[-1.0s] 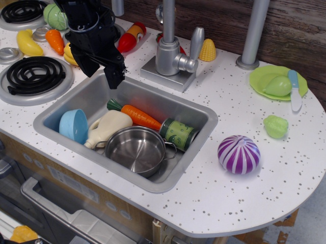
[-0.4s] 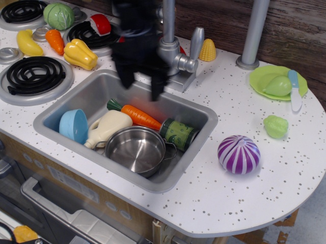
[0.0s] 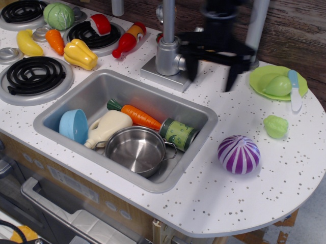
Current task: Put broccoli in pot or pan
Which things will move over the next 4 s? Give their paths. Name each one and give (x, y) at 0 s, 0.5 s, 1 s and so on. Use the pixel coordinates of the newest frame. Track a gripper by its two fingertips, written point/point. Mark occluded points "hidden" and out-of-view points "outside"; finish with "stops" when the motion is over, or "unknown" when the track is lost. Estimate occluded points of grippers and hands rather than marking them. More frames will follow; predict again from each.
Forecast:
light green toy broccoli: (276, 126) (276, 126) (276, 126) (275, 126) (273, 126) (259, 108) (185, 67) (140, 108) (141, 140)
black robot gripper: (192, 81)/(227, 91) (276, 115)/(310, 127) (300, 127)/(325, 139) (276, 126)/(310, 138) (251, 130)/(282, 141) (239, 114)/(267, 124) (167, 72)/(193, 85) (124, 114)/(148, 124) (113, 125)/(143, 136)

